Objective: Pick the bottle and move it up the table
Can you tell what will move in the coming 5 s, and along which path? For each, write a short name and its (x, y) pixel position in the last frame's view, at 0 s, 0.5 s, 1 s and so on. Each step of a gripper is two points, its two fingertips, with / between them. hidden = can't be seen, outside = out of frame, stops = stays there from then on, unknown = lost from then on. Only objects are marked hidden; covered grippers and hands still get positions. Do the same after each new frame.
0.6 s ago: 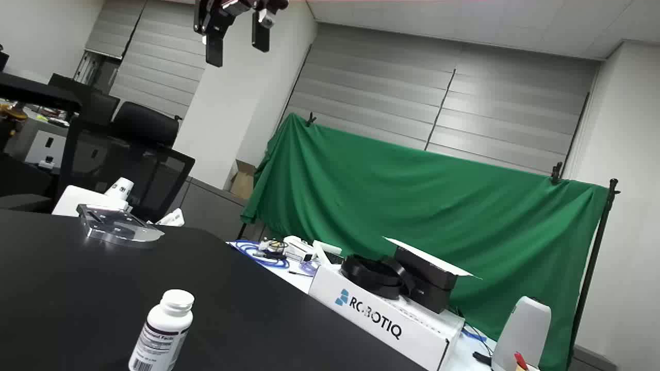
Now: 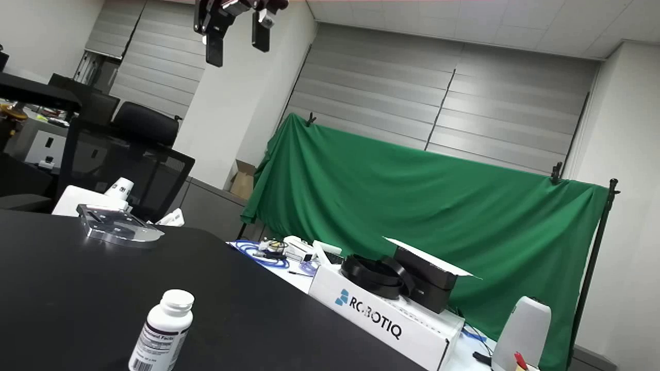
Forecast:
white pill bottle: (161, 338) (161, 338) (161, 338) (161, 338) (161, 338) (161, 338) (161, 338) (168, 333) (189, 319) (223, 309) (261, 300)
black two-finger gripper: (216, 65)/(260, 49) (211, 115)/(253, 111) (204, 163)/(244, 170) (186, 196)/(225, 209) (185, 218)/(223, 236) (176, 256)/(209, 283) (162, 282)/(187, 311) (164, 295)/(182, 317) (185, 287)/(203, 303) (219, 282)/(235, 294) (256, 278)/(272, 288)

